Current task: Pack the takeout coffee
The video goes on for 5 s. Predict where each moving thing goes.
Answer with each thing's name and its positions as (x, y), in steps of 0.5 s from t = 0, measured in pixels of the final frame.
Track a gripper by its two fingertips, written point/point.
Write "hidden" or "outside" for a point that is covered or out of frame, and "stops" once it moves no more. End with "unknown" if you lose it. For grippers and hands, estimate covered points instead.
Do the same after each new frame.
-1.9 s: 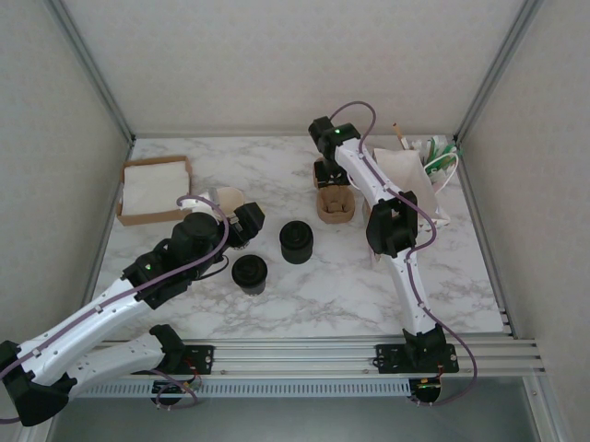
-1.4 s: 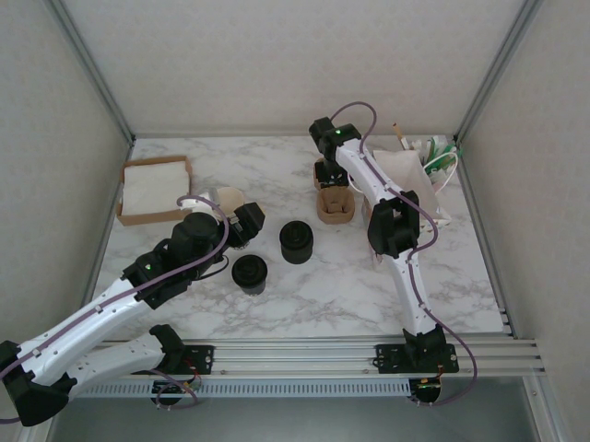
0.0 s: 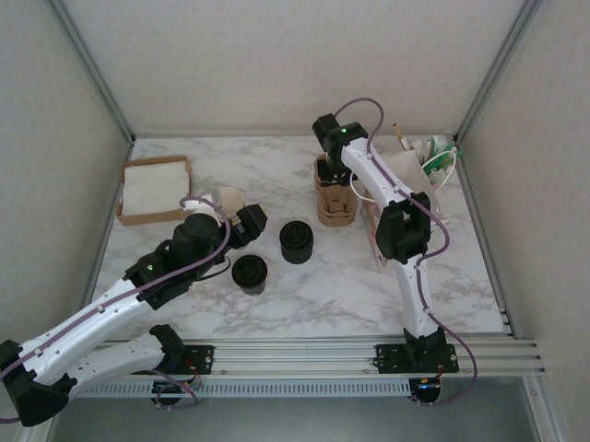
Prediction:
brown pulp cup carrier: (335, 186) (334, 188) (334, 189) (334, 189) (334, 190) (335, 185) (324, 169) (309, 167) (321, 153) (334, 140) (393, 148)
robot's left gripper: (233, 220)/(260, 208) (233, 221)/(260, 209) (233, 222)/(259, 209) (233, 222)/(259, 210) (232, 222)/(258, 210) (232, 222)/(258, 210) (232, 222)/(257, 209) (230, 221)/(255, 208) (230, 221)/(255, 208) (240, 217)/(264, 206) (292, 212)/(316, 204)
robot's right gripper: (330, 184)/(341, 183) (329, 184)/(342, 183) (328, 189)/(341, 188) (330, 190)/(340, 189) (331, 189)/(340, 189) (332, 184)/(341, 184) (320, 170)/(330, 170) (305, 168)/(314, 169) (296, 160)/(305, 160) (322, 139)/(332, 140) (391, 152)/(404, 152)

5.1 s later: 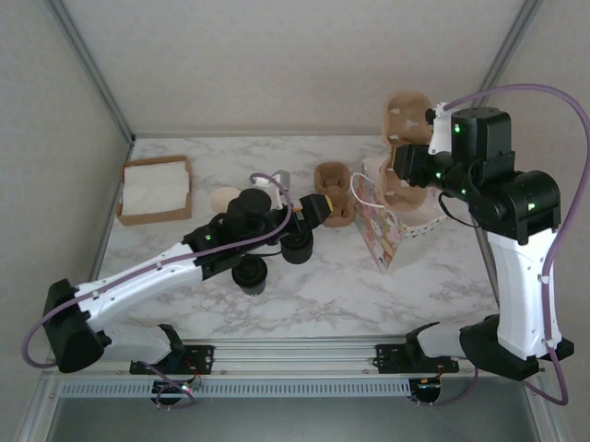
brown pulp cup carrier: (407, 151) (414, 167) (407, 163) (398, 163) (394, 166) (398, 178) (397, 184) (395, 188) (393, 192) (393, 195) (393, 198)
robot's left gripper: (305, 210)/(329, 202) (348, 196)/(364, 191) (356, 192)/(356, 192) (346, 186)/(347, 186) stops
robot's right gripper: (401, 155)/(414, 156) (409, 167)/(423, 167) (405, 165)/(418, 166) (394, 164)/(405, 164) (391, 167)/(402, 166) (392, 182)/(402, 182) (392, 189)/(401, 188) (389, 194)/(398, 194) (389, 197)/(398, 197) (387, 203)/(396, 203) (385, 204)/(394, 204)

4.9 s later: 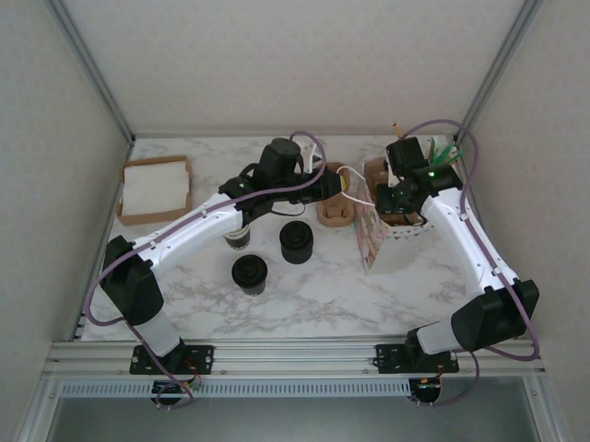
brown pulp cup carrier: (393, 197) (393, 202) (391, 202) (391, 201) (392, 203) (392, 205) (394, 207) (394, 208) (391, 213) (389, 220) (389, 224)
robot's right gripper: (385, 204)/(394, 204) (384, 209)/(393, 209) (384, 208)/(393, 207) (385, 203)/(394, 201) (386, 204)/(395, 202) (390, 207)/(399, 206) (393, 206)/(402, 206) (393, 208)/(401, 208) (389, 212)/(397, 211) (384, 219)/(392, 218) (384, 230)/(392, 230)

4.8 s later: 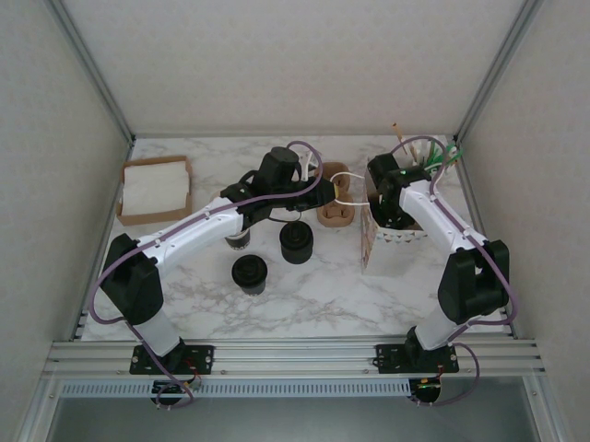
brown pulp cup carrier: (389, 223) (389, 226) (388, 229) (388, 231) (387, 235) (388, 237) stops
robot's left gripper: (336, 192)/(336, 192) (336, 192)/(336, 192) (337, 193)/(337, 193) (342, 197)/(342, 197) (339, 199)/(342, 197) (333, 195)/(343, 191) (324, 191)/(342, 184) (318, 189)/(341, 184) (318, 189)/(340, 183) (318, 189)/(340, 183) (306, 183)/(330, 177)
robot's right gripper: (385, 226)/(392, 226) (382, 235)/(390, 235) (380, 238)/(389, 238) (377, 241)/(387, 241) (378, 239)/(393, 239) (380, 231)/(403, 233) (380, 225)/(410, 227) (379, 220)/(412, 224) (373, 212)/(408, 219) (373, 204)/(407, 212) (383, 189)/(417, 200)

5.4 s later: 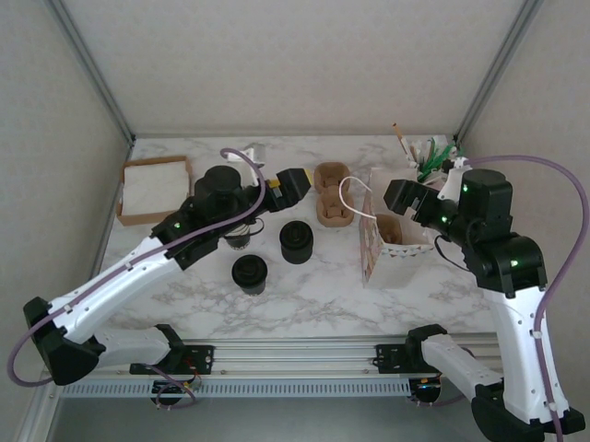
robot's left gripper: (283, 181)/(308, 174) (250, 196)/(277, 188) (233, 225)/(261, 215) (213, 245)/(236, 228) (216, 268)/(226, 257) (220, 273)/(225, 267) stops
robot's right gripper: (391, 187)/(424, 199) (382, 193)/(410, 203) (349, 203)/(377, 209) (297, 240)/(330, 224) (274, 266)/(289, 257) (254, 282)/(256, 280) (250, 283)/(250, 283) (247, 277)/(247, 277) (249, 279)/(249, 279) (249, 279)/(249, 279) (236, 274)/(249, 265)

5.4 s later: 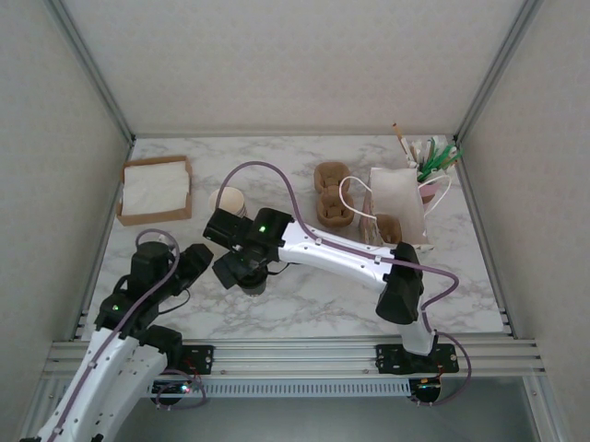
black lidded coffee cup: (250, 274) (250, 274) (250, 274) (250, 274) (252, 274) (252, 274) (252, 274) (252, 274) (256, 268) (265, 256) (272, 248)
robot's left gripper: (199, 261)/(209, 250) (188, 261)/(199, 248) (190, 264)/(201, 250) (191, 266)/(202, 253) (191, 266)/(203, 252) (192, 266)/(203, 253) (192, 266)/(203, 253) (192, 266)/(204, 253) (193, 262)/(204, 250) (195, 242)/(206, 231) (221, 225)/(233, 216)
robot's right gripper: (230, 274)/(261, 253) (230, 274)/(260, 252) (233, 274)/(261, 254) (236, 277)/(262, 257) (238, 278)/(262, 260) (239, 277)/(261, 260) (239, 276)/(261, 260) (240, 277)/(261, 261) (243, 273)/(264, 258) (255, 257)/(280, 242) (288, 242)/(315, 228)

